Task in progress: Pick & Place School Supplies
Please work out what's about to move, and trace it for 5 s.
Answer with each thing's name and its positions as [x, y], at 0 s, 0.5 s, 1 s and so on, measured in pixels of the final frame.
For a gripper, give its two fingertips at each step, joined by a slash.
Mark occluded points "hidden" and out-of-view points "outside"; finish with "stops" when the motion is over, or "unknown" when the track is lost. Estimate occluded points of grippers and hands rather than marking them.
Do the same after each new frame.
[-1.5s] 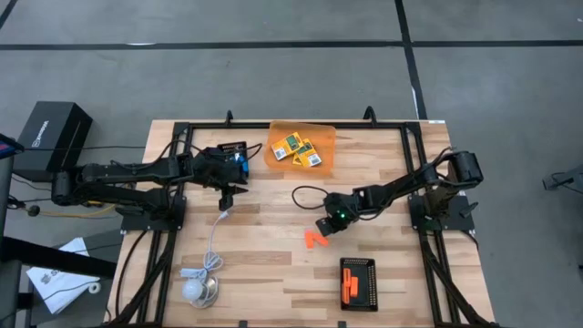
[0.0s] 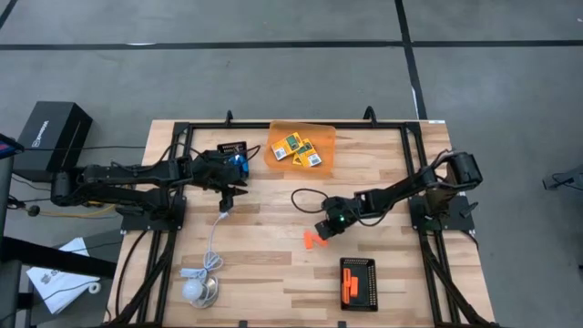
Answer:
small orange eraser: [319, 240] [321, 237] [322, 236] hidden hidden hidden [322, 236] [322, 236] hidden hidden [325, 224]
robot's right gripper: [319, 236]/[319, 236] [316, 228]/[316, 228] [310, 212]/[310, 212] [322, 225]/[329, 219] [318, 243]/[326, 235] [318, 239]/[325, 230] [319, 234]/[327, 224] [315, 237]/[323, 226] [320, 248]/[327, 237] [324, 239]/[324, 238] [317, 225]/[318, 224]

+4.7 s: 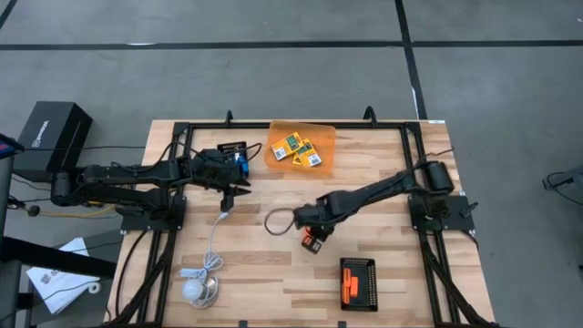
small orange eraser: hidden [325, 224] hidden hidden hidden [362, 276] stops
robot's left gripper: [251, 186]/[251, 192] [252, 185]/[252, 191] [252, 185]/[252, 191] [252, 185]/[252, 191] [253, 194]/[252, 200] [255, 216]/[255, 216] [270, 207]/[270, 207] [270, 199]/[270, 199] [270, 199]/[270, 199] [270, 193]/[270, 193] [269, 193]/[269, 193]
robot's right gripper: [318, 235]/[319, 234] [339, 238]/[340, 237] [354, 280]/[355, 279] [352, 284]/[355, 282] [348, 277]/[359, 273] [340, 212]/[340, 212] [334, 201]/[334, 201] [324, 227]/[324, 227] [315, 236]/[315, 236] [308, 235]/[308, 235] [309, 233]/[309, 233]

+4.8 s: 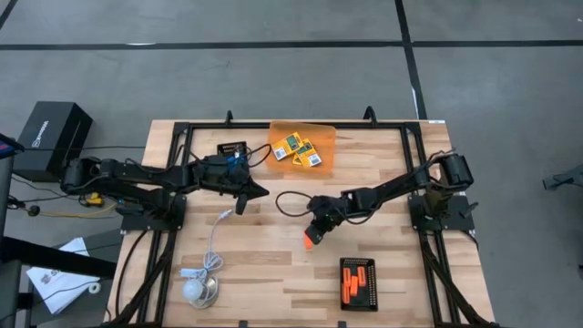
robot's right gripper: [308, 233]/[308, 233] [309, 230]/[309, 230] [305, 232]/[305, 232] [307, 234]/[307, 234] [306, 236]/[306, 236] [311, 234]/[311, 234] [315, 230]/[315, 230] [318, 217]/[318, 217] [318, 217]/[320, 215] [318, 232]/[325, 224] [307, 238]/[315, 230]

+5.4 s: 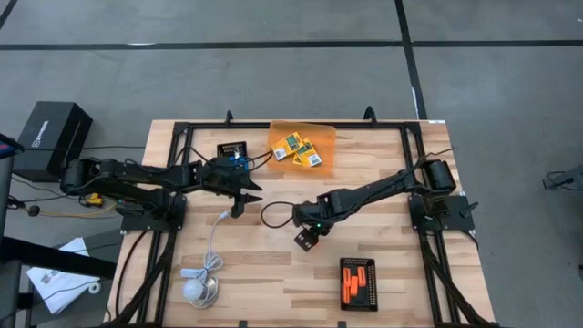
small orange eraser: [313, 239] [313, 239] hidden hidden [303, 221] [318, 231] [330, 245] [342, 259] [352, 270] hidden [353, 267]
robot's left gripper: [263, 190]/[263, 198] [263, 190]/[263, 199] [262, 191]/[262, 199] [261, 191]/[262, 199] [262, 187]/[263, 196] [238, 175]/[237, 177] [227, 179]/[227, 179] [232, 182]/[232, 182] [231, 181]/[231, 181] [231, 173]/[231, 173] [207, 184]/[207, 184]
robot's right gripper: [308, 240]/[316, 232] [311, 241]/[318, 234] [309, 244]/[317, 237] [313, 237]/[314, 236] [295, 215]/[296, 214] [317, 237]/[318, 236] [343, 281]/[344, 280] [348, 286]/[350, 284] [348, 277]/[359, 267] [345, 261]/[355, 250] [312, 221]/[313, 202]

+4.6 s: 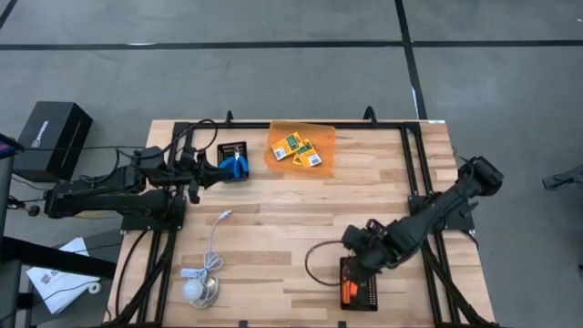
robot's left gripper: [232, 173]/[232, 173] [200, 183]/[199, 183] [173, 191]/[173, 191] [198, 183]/[198, 184] [226, 197]/[226, 197] [234, 186]/[234, 186] [234, 193]/[234, 193] stops
robot's right gripper: [346, 258]/[353, 244] [326, 204]/[325, 184] [394, 183]/[390, 164] [397, 188]/[392, 174] [373, 203]/[373, 191] [371, 206]/[372, 194] [374, 230]/[371, 218] stops

